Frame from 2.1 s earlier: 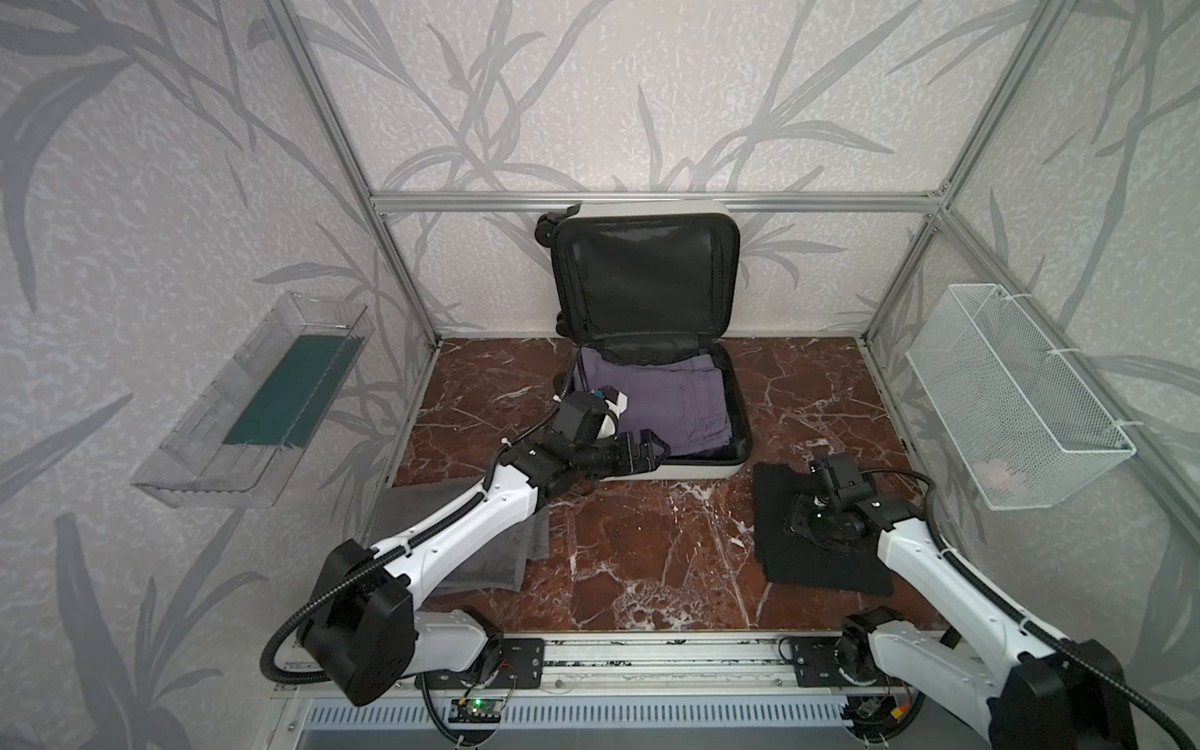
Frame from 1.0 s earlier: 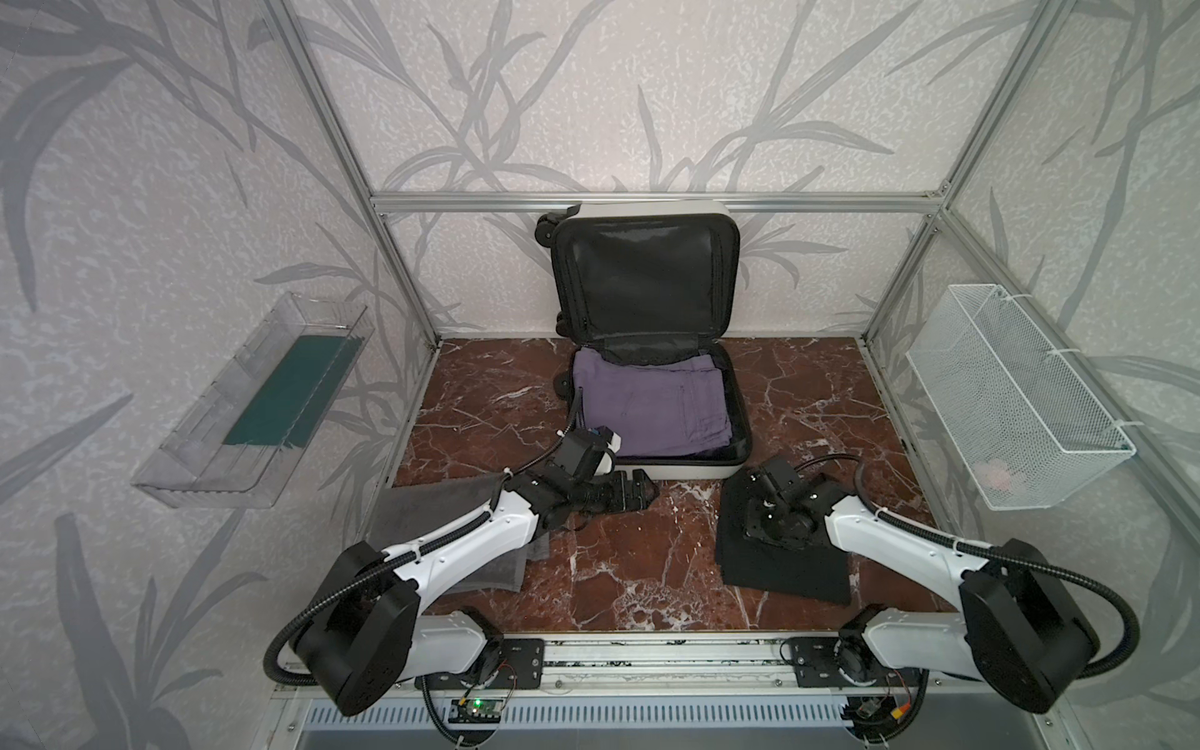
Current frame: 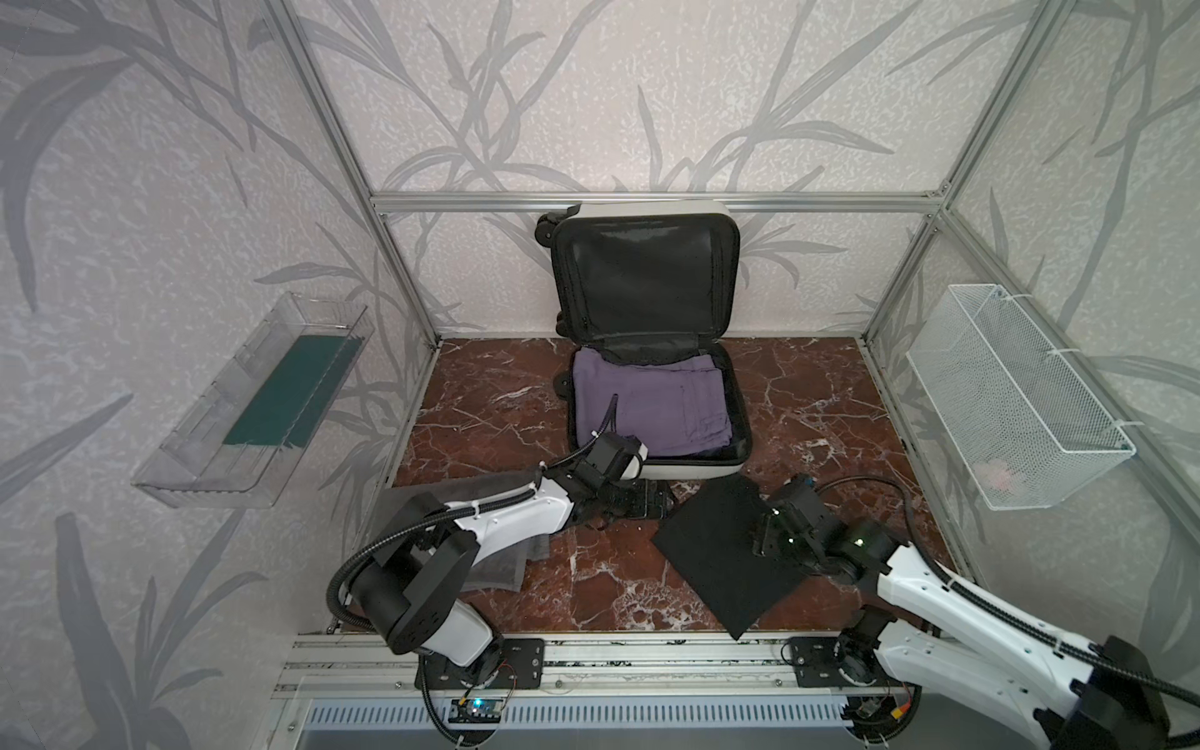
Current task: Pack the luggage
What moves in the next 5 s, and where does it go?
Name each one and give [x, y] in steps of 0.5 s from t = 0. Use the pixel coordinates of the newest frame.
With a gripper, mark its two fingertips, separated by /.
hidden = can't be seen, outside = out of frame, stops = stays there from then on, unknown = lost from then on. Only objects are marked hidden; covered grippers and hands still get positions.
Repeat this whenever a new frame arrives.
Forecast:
folded black shirt: [737, 551] [737, 551] [735, 551] [734, 555] [741, 551] [733, 496] [690, 394] [671, 397] [667, 400] stops
robot's left gripper: [641, 507]/[678, 505] [665, 504]/[703, 510] [681, 505]/[709, 512] [700, 513]/[700, 513] [704, 522]/[704, 522] [712, 468]/[712, 468] [645, 372]/[645, 372] [633, 386]/[633, 386] [610, 404]/[614, 402] [596, 384]/[629, 375] [625, 405]/[656, 396]
robot's right gripper: [751, 534]/[779, 544] [782, 561]/[818, 583] [766, 561]/[795, 584] [772, 570]/[775, 573] [779, 554]/[782, 556] [782, 502]/[785, 505] [733, 384]/[736, 387] [696, 373]/[699, 375] [694, 388]/[697, 390] [703, 364]/[720, 371] [692, 390]/[700, 394]

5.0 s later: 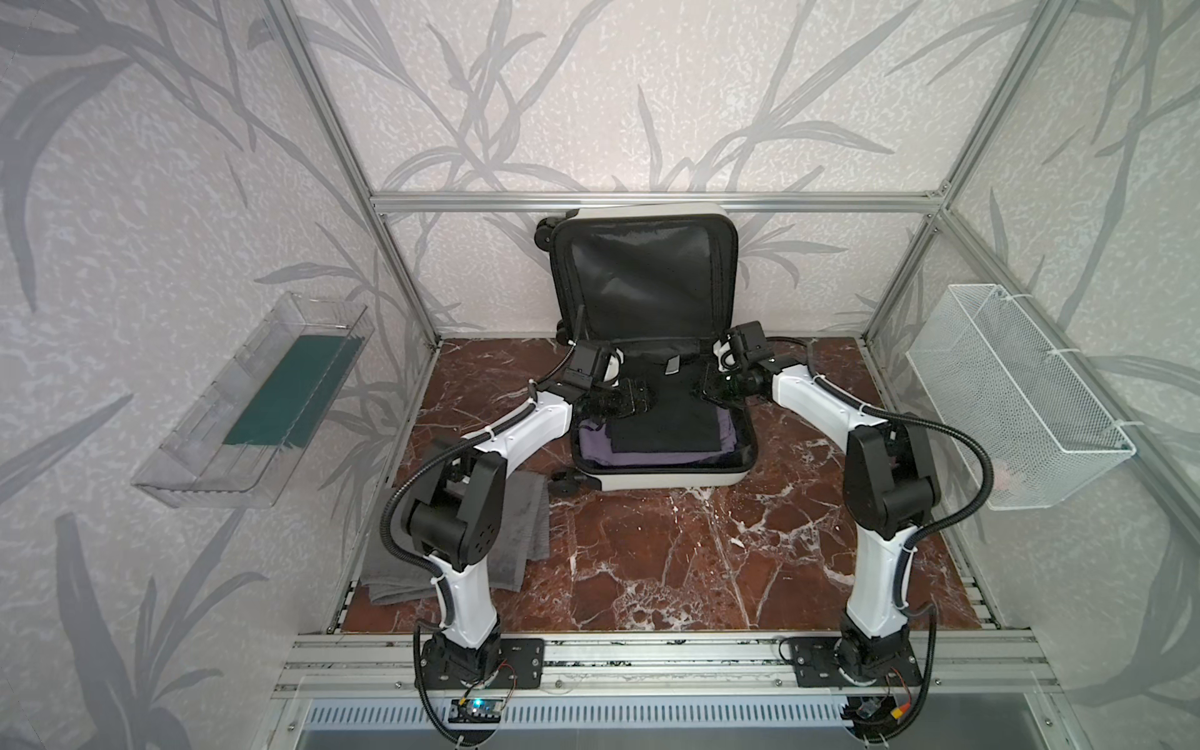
robot's left gripper: [625, 405]/[656, 396] [623, 397]/[656, 389] [565, 392]/[607, 385] [556, 463]/[596, 449] [592, 484]/[630, 474] [595, 479]/[633, 468] [599, 463]/[636, 453] [582, 454]/[620, 445] [507, 455]/[547, 434] [481, 447]/[520, 423] [482, 446]/[520, 422]
robot's right gripper: [692, 390]/[700, 394] [692, 385]/[708, 391] [638, 451]/[663, 448] [656, 524]/[684, 519] [681, 506]/[708, 506] [682, 487]/[707, 489] [679, 477]/[704, 479] [680, 476]/[704, 478] [609, 540]/[641, 531] [535, 556]/[572, 546] [502, 549]/[534, 543]

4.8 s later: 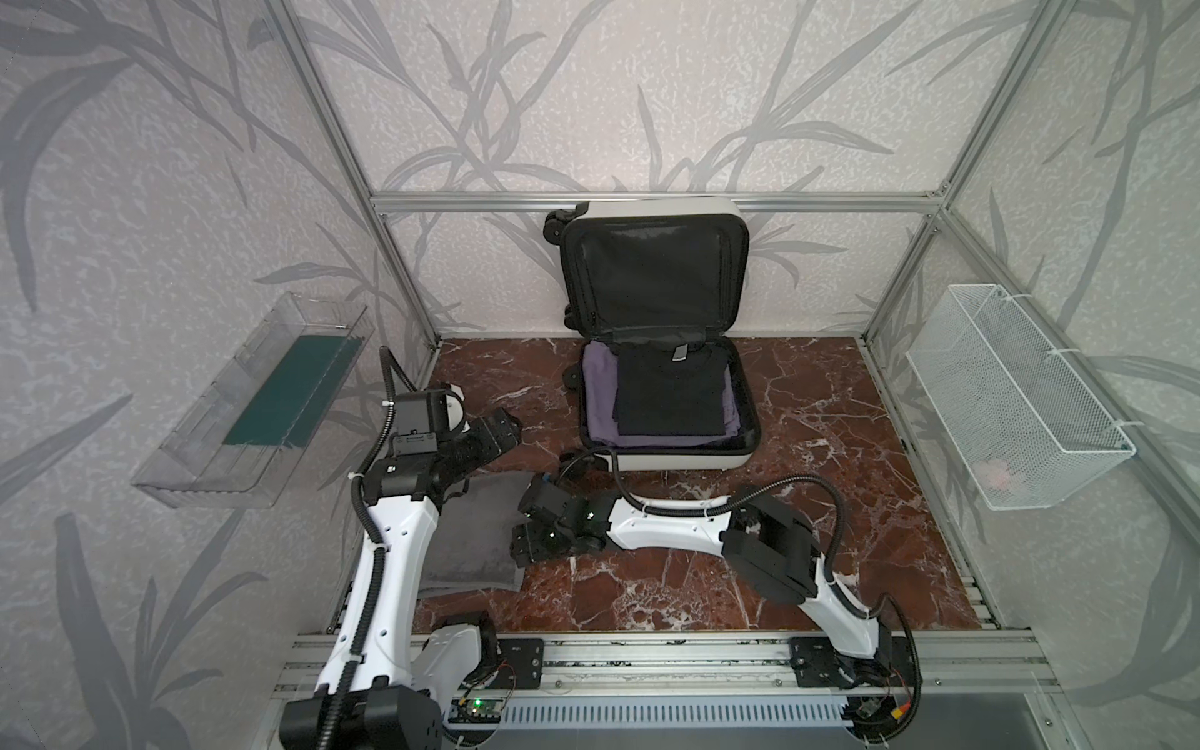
folded gray towel: [456, 536] [460, 538] [512, 547] [604, 535] [654, 531] [662, 532] [669, 534] [677, 532] [673, 464] [666, 395] [660, 385]
robot's left gripper: [481, 447]/[520, 422] [483, 446]/[521, 422] [489, 446]/[525, 421] [510, 461]/[544, 438] [545, 505]/[580, 486] [568, 520]/[600, 505] [596, 513]/[614, 506] [614, 508]/[615, 507] [610, 440]/[611, 439] [600, 369]/[601, 369] [608, 364]/[608, 364]
robot's right gripper: [512, 553]/[548, 545] [519, 548]/[522, 548] [581, 561]/[584, 561] [673, 553]/[676, 553] [725, 552]/[728, 552] [732, 554]/[735, 554] [732, 555]/[735, 555] [743, 558]/[746, 558] [749, 502]/[752, 502] [731, 402]/[733, 403] [713, 393]/[715, 394]

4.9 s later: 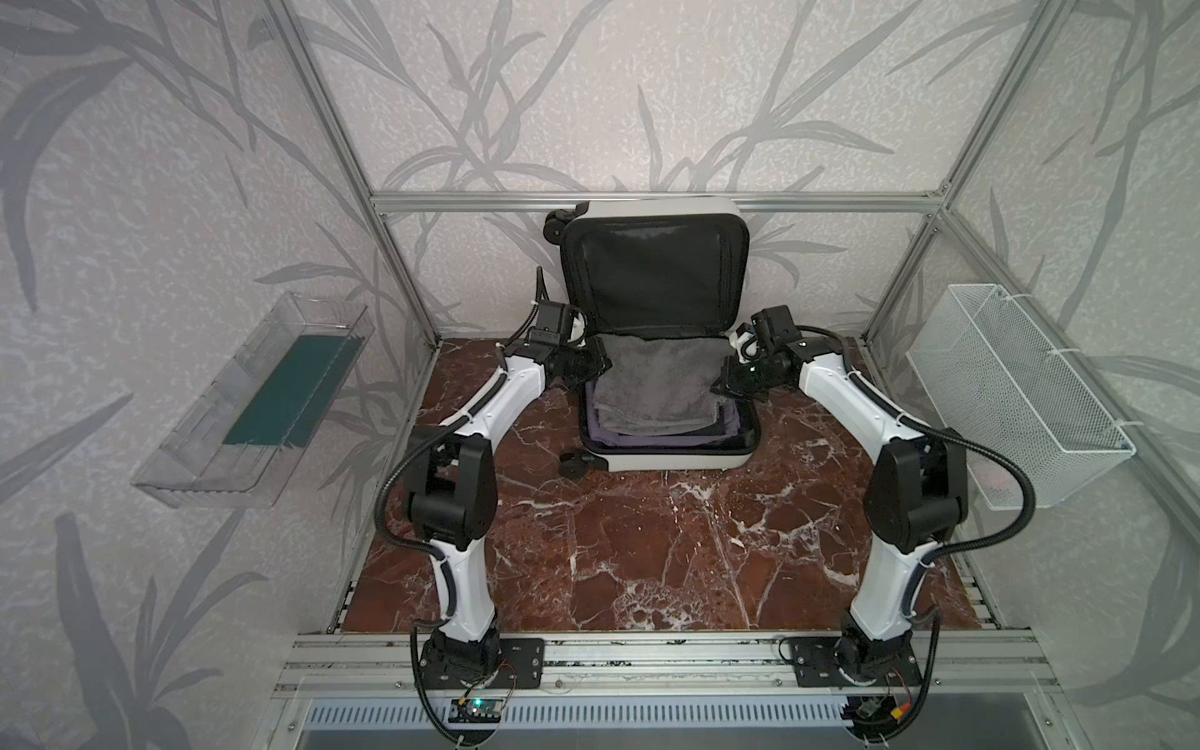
robot's left gripper: [608, 361]/[609, 361] [591, 370]/[612, 361] [604, 339]/[631, 328] [608, 402]/[635, 391] [596, 346]/[630, 337] [539, 299]/[579, 287] [536, 293]/[569, 283] [550, 286]/[576, 280] [564, 278]/[578, 275] [573, 271]/[573, 271] [571, 289]/[571, 289]
robot's right gripper: [713, 388]/[715, 389] [714, 390]/[735, 398] [717, 362]/[735, 370] [699, 392]/[714, 401] [702, 370]/[723, 381] [723, 382]/[752, 396] [727, 397]/[757, 413] stops

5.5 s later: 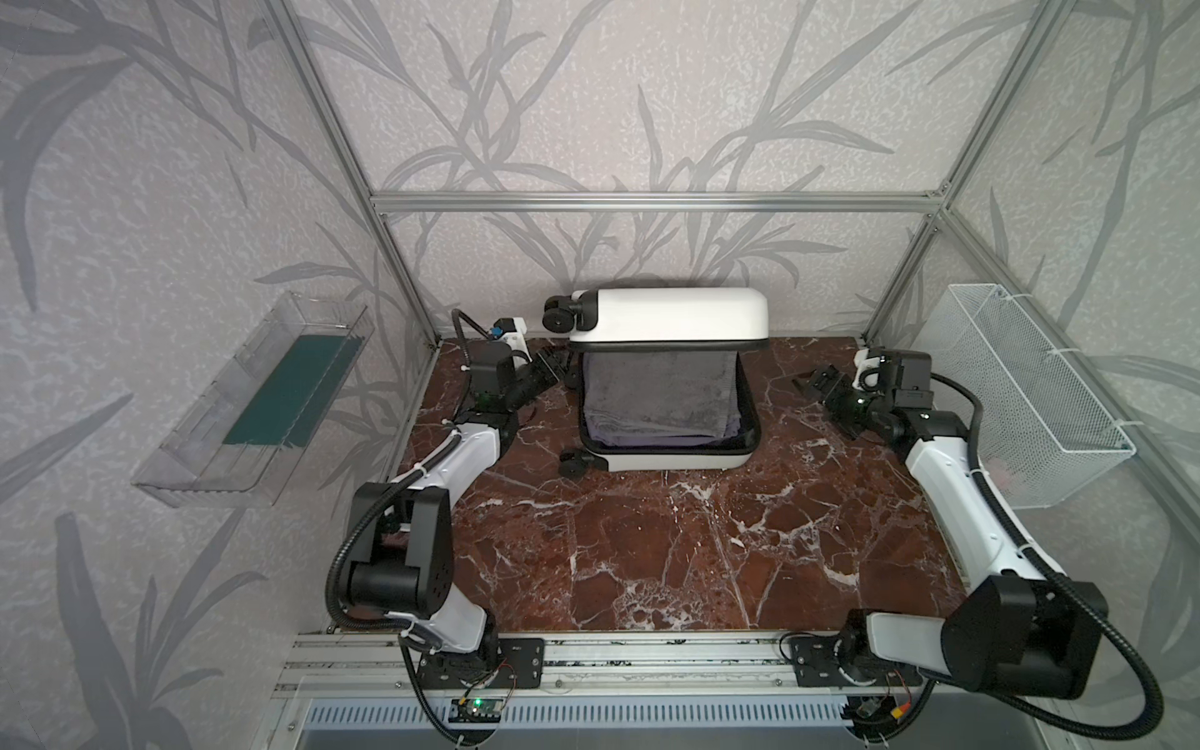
white hard-shell suitcase: [662, 377] [665, 386] [667, 390] [663, 391] [643, 394] [647, 395] [674, 399] [708, 404] [711, 405] [699, 401] [676, 394]
robot's left gripper: [564, 352]/[573, 346] [505, 404]/[531, 379] [535, 376]/[567, 354] [542, 362]/[576, 343] [545, 369]/[579, 352] [552, 379]/[585, 363] [588, 406]/[620, 393] [596, 410]/[637, 404] [549, 362]/[588, 348] [549, 341]/[586, 326] [551, 346]/[587, 331]
robot's right gripper: [791, 380]/[818, 408] [803, 386]/[828, 416] [785, 390]/[807, 418] [734, 382]/[755, 404] [734, 411]/[759, 430] [745, 444]/[770, 463] [777, 441]/[802, 465] [815, 456]/[840, 488] [819, 477]/[827, 490] [814, 444]/[819, 455] [775, 392]/[781, 402]

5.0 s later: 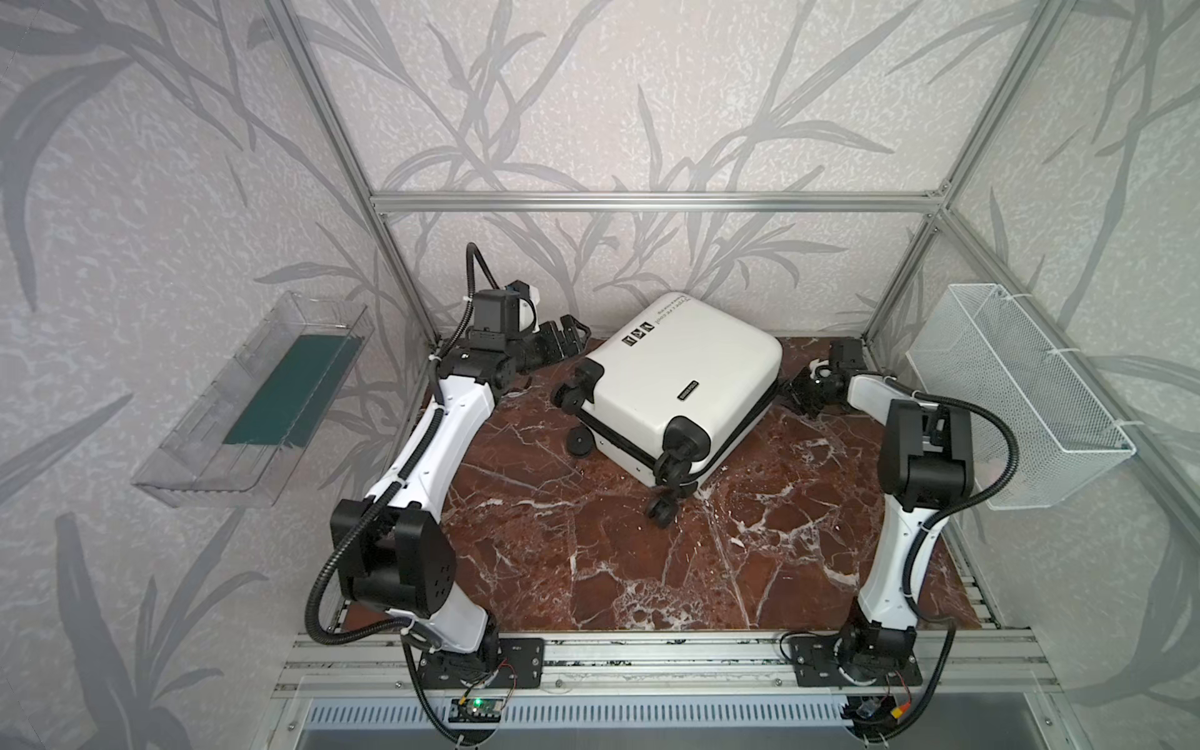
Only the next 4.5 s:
white hard-shell suitcase: [675, 394] [659, 394] [643, 395] [626, 396] [672, 389] [681, 388] stops
robot's left gripper: [552, 346]/[587, 331] [535, 335]/[571, 317] [532, 345]/[564, 325] [546, 373]/[576, 354] [595, 394]/[628, 378] [542, 386]/[576, 365] [538, 387]/[570, 364] [536, 392]/[568, 369] [541, 434]/[573, 411] [558, 466]/[592, 450]
robot's right gripper: [770, 389]/[776, 398] [731, 382]/[746, 398] [751, 422]/[771, 441] [758, 426]/[780, 442] [768, 426]/[795, 439] [755, 426]/[792, 429] [742, 435]/[765, 432] stops

